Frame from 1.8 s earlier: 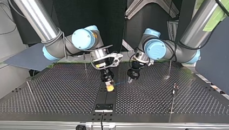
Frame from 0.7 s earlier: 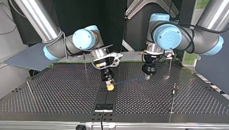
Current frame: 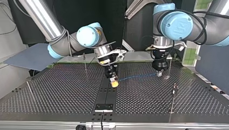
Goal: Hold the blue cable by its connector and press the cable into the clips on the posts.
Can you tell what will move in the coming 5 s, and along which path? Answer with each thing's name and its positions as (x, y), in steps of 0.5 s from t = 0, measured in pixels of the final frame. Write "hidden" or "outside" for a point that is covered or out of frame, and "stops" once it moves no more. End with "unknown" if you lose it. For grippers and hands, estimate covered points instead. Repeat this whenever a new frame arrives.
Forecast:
blue cable: (146, 75) (152, 75) (156, 75) (157, 77) (159, 79) (159, 80) (159, 81) (159, 81) (160, 82) (160, 84) (159, 84)
robot's left gripper: (160, 75) (172, 74) (180, 76) (185, 80) (186, 82) (188, 85) (189, 86) (191, 87) (195, 89) (195, 91) (192, 93)
robot's right gripper: (116, 82) (120, 81) (124, 80) (126, 80) (126, 80) (124, 81) (122, 82) (123, 81) (122, 82) (121, 83) (119, 83)

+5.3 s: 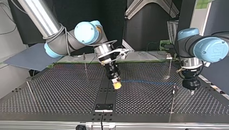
blue cable: (159, 83) (158, 84) (157, 88) (157, 88) stops
robot's right gripper: (118, 84) (116, 85) (114, 86) (110, 87) (106, 88) (107, 87) stops

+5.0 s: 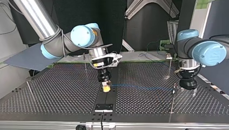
robot's left gripper: (189, 93) (188, 87) (179, 74) (177, 70) (177, 73) (179, 78) (181, 77) (179, 78) stops
robot's right gripper: (108, 87) (108, 87) (109, 86) (108, 86) (106, 86) (101, 87) stops

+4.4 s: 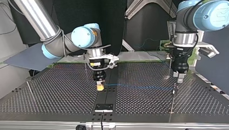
blue cable: (155, 88) (155, 88) (155, 87) (155, 87) (155, 87) (155, 87) (155, 87) (155, 87) (155, 85) (155, 82) (156, 77)
robot's left gripper: (178, 79) (178, 78) (176, 78) (169, 79) (165, 83) (163, 89) (162, 93) (161, 93) (162, 92) (161, 89) (152, 81)
robot's right gripper: (102, 86) (102, 86) (102, 86) (101, 86) (102, 86) (102, 85) (103, 85) (103, 85) (102, 85) (103, 83) (103, 75)

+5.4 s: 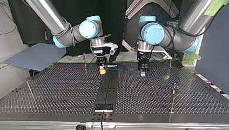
blue cable: (157, 76) (157, 76) (158, 77) (158, 78) (159, 80) (158, 81) (156, 80) (155, 78) (154, 78) (154, 77) (153, 75)
robot's left gripper: (143, 75) (133, 67) (132, 61) (128, 58) (129, 52) (125, 48) (122, 46) (119, 46) (115, 46) (112, 44) (110, 45)
robot's right gripper: (104, 70) (104, 63) (102, 55) (99, 47) (97, 41) (95, 42) (91, 41) (86, 40) (84, 39) (80, 40) (76, 43)

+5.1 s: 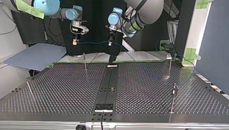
blue cable: (152, 74) (150, 81) (150, 76) (149, 75) (147, 75) (146, 74) (145, 73) (144, 70) (145, 59) stops
robot's left gripper: (110, 45) (103, 48) (101, 46) (99, 47) (99, 49) (100, 50) (98, 51) (96, 51) stops
robot's right gripper: (76, 43) (76, 42) (75, 45) (73, 46) (69, 49) (66, 50) (64, 52) stops

